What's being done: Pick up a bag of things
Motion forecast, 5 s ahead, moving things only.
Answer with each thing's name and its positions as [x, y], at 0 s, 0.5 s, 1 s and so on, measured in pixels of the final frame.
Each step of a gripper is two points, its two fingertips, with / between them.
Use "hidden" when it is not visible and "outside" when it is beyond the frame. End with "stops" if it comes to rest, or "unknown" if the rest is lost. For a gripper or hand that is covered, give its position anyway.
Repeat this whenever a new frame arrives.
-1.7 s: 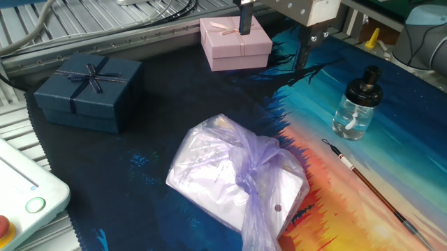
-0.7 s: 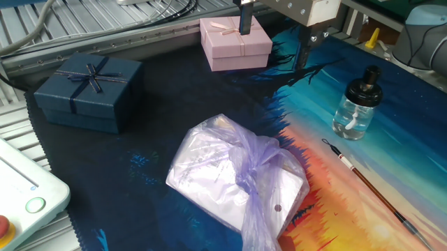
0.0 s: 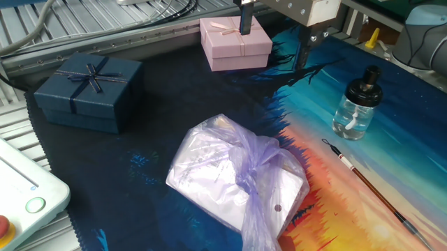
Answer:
robot gripper: [245, 33]/[299, 68] [261, 34]/[303, 62] [274, 35]/[303, 56] [281, 38]/[296, 50] [283, 42]/[290, 48] [281, 45]/[287, 48] [279, 46]/[284, 49] [284, 46]/[290, 50] stops

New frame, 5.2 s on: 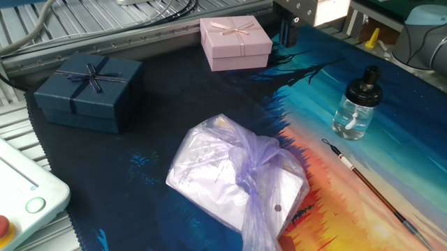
robot gripper: [283, 44]/[288, 47] [283, 44]/[289, 47] [283, 43]/[289, 47] [282, 43]/[287, 47] [281, 44]/[287, 47] [281, 44]/[286, 48] [281, 45]/[286, 48] [281, 45]/[286, 48] [284, 38]/[290, 42] [261, 21]/[266, 24] [260, 20]/[266, 24]

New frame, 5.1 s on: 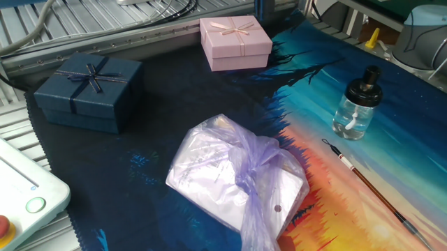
robot gripper: [260, 20]/[265, 24] outside outside outside outside [280, 32]/[286, 36] [259, 41]/[265, 45] [245, 34]/[251, 37] [244, 33]/[251, 36] [230, 34]/[237, 38] [232, 33]/[238, 36]

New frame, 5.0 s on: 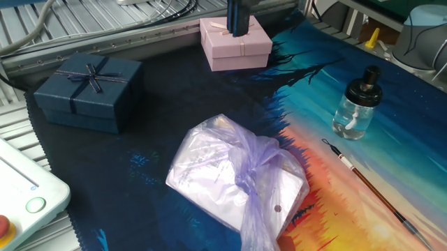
robot gripper: [232, 33]/[238, 36] [228, 54]/[235, 57] [224, 74]/[230, 77] [235, 83]/[241, 86] [228, 91]/[234, 95] [244, 97]/[251, 100] [235, 153]/[241, 157] [238, 159]/[248, 164] [229, 146]/[259, 160] [241, 143]/[271, 157] [249, 143]/[278, 157]

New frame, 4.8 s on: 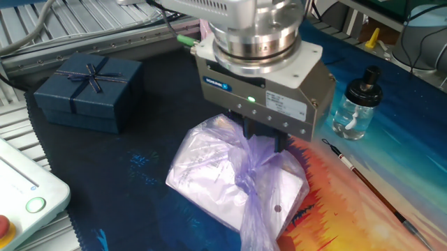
robot gripper: [249, 138]/[278, 152] [249, 150]/[279, 165] [241, 157]/[271, 172] [238, 159]/[267, 173] [239, 162]/[267, 177] [237, 172]/[266, 187] [236, 176]/[265, 191] [236, 175]/[264, 191] [240, 175]/[261, 187] [243, 178]/[258, 186] [244, 180]/[254, 186]

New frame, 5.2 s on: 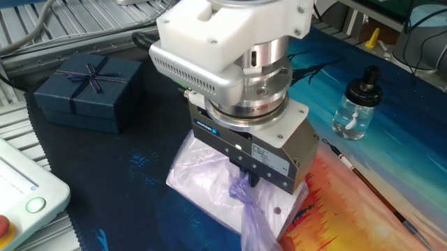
purple plastic bag with box inside: [238, 181] [237, 186] [232, 187] [231, 187] [234, 180] [237, 172] [245, 175] [248, 176] stops
robot gripper: [244, 181]/[253, 186] [242, 180]/[250, 185] [240, 158]/[249, 163] [241, 140]/[250, 144] [245, 112]/[254, 116] [250, 84]/[258, 88] [257, 68]/[265, 72] [259, 63]/[267, 66] [249, 90]/[257, 93] [242, 105]/[250, 109] [240, 109]/[247, 112]

